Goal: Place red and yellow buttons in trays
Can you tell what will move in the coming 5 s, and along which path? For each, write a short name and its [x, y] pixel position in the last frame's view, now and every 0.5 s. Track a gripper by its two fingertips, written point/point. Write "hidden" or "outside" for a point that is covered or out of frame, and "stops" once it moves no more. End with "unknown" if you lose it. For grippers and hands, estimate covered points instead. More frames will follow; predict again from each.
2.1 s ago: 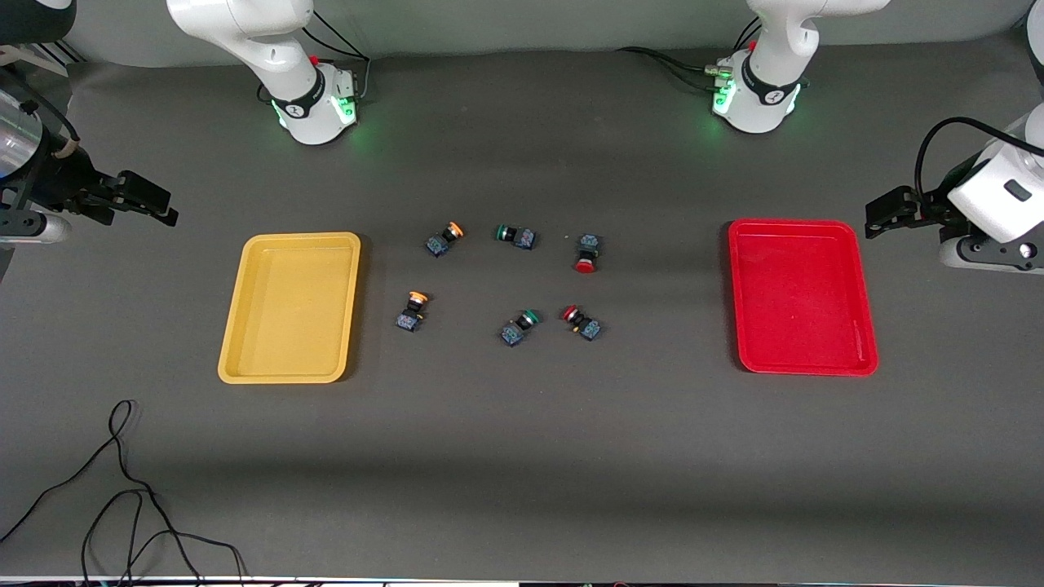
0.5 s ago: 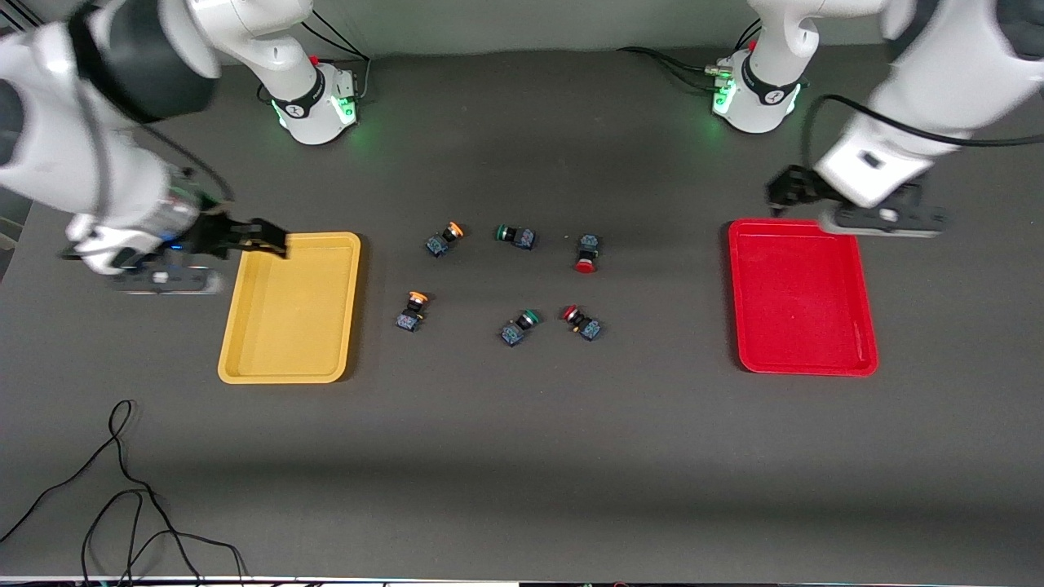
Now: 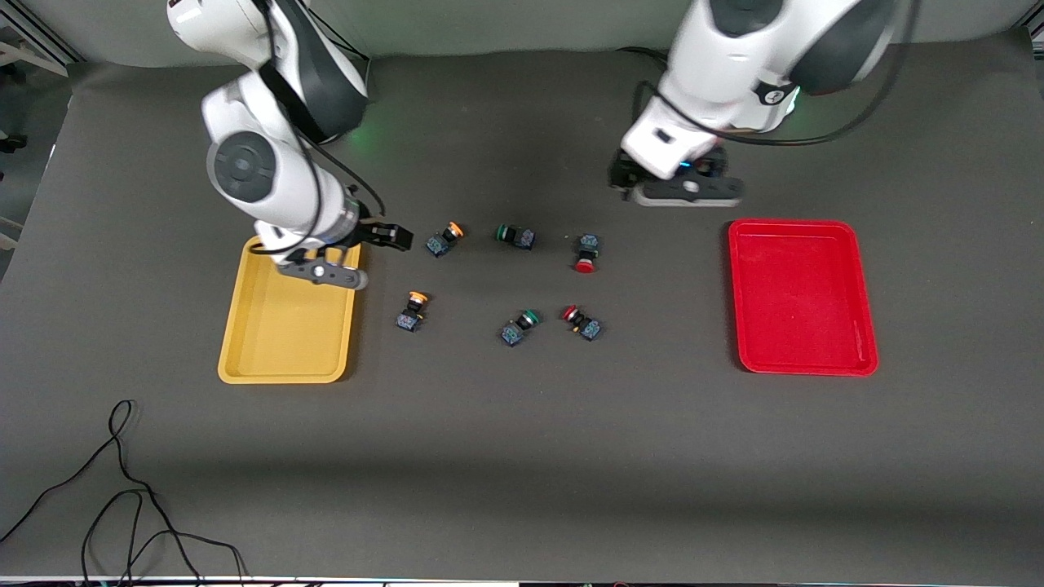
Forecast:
yellow-capped push button: [444, 238] [444, 238] [444, 238] [444, 238] [444, 238] [443, 237] [414, 239] [327, 250] [286, 260] [288, 267] [294, 269]
red-capped push button: [587, 253] [587, 253] hidden hidden hidden hidden hidden [845, 289] [812, 297] [785, 306] [781, 308]
robot's left gripper: [625, 196]/[681, 195] [581, 206]/[633, 205] [570, 244]/[615, 244] [570, 243]/[611, 245] [578, 250]/[600, 251] [586, 253]/[605, 252] [648, 232]/[673, 228] [812, 268]/[836, 264] [787, 302]/[806, 300] [773, 303]/[800, 302] [823, 292]/[877, 288]
robot's right gripper: [355, 236]/[402, 246] [410, 235]/[449, 252] [418, 234]/[453, 252] [419, 233]/[451, 251] [426, 236]/[451, 249] [433, 238]/[448, 245] [410, 238]/[425, 246] [310, 248]/[327, 256] [271, 255]/[287, 263] [279, 264]/[294, 272] [281, 262]/[302, 273]

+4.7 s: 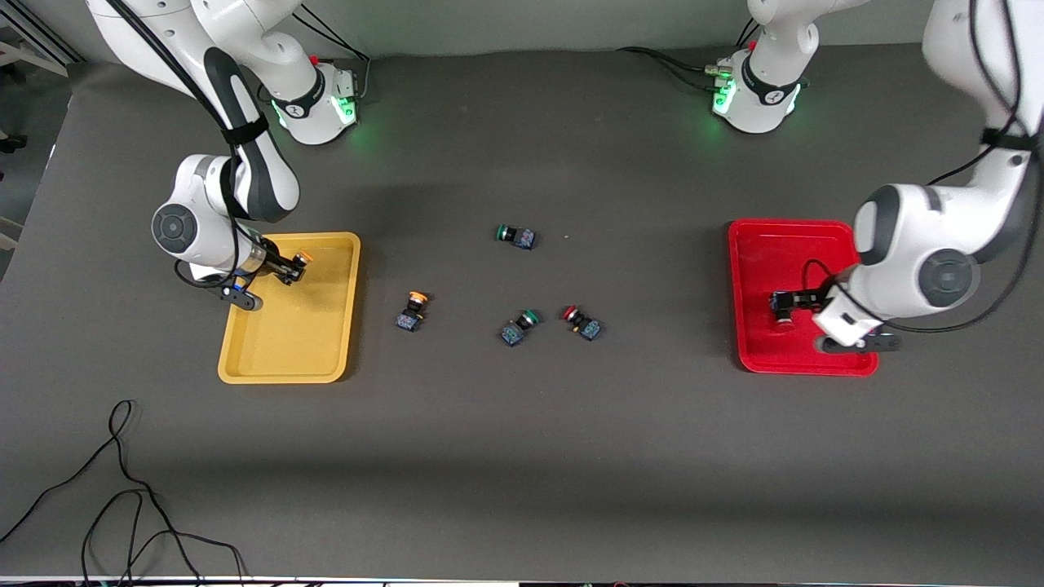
yellow-capped push button: [413, 311] [413, 311] [413, 311] [413, 311] [413, 311] [414, 311] [416, 311] [387, 311] [308, 313] [273, 318] [291, 323]
red-capped push button: [581, 321] [581, 321] [581, 321] [581, 321] [581, 321] [584, 321] [591, 320] [688, 271] [815, 258] [853, 276] [822, 297]
robot's left gripper: [784, 303]/[827, 301] [827, 276]/[884, 270] [665, 284]/[717, 271] [586, 333]/[624, 303] [577, 342]/[608, 313] [583, 338]/[601, 321] [591, 341]/[605, 328] [662, 282]/[685, 274] [835, 266]/[860, 265] [834, 302]/[855, 303] [819, 307]/[845, 309]
robot's right gripper: [284, 264]/[299, 272] [275, 260]/[306, 276] [268, 282]/[305, 300] [317, 307]/[358, 327] [391, 314]/[430, 332] [392, 307]/[430, 324] [403, 308]/[425, 318] [396, 307]/[414, 315] [290, 316]/[308, 324] [265, 312]/[282, 319] [286, 320]/[304, 327]

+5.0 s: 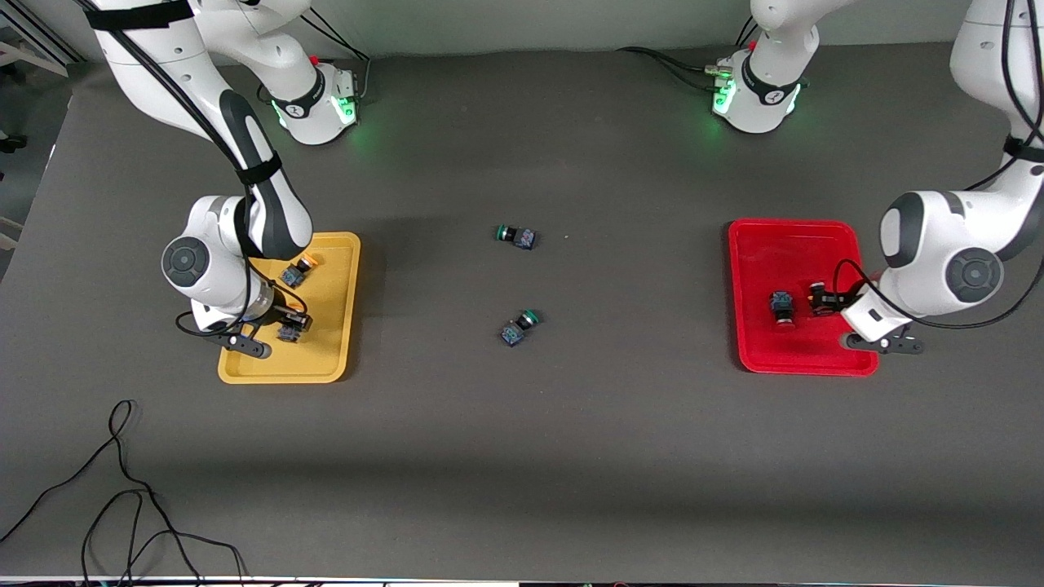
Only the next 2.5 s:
robot's left gripper: [819, 307]/[848, 309] [887, 283]/[945, 285] [924, 238]/[991, 241] [878, 227]/[946, 235] stops
robot's right gripper: [286, 320]/[304, 327] [261, 324]/[298, 337] [205, 305]/[249, 310] [160, 245]/[211, 244] [157, 202]/[215, 198] [143, 201]/[202, 199]

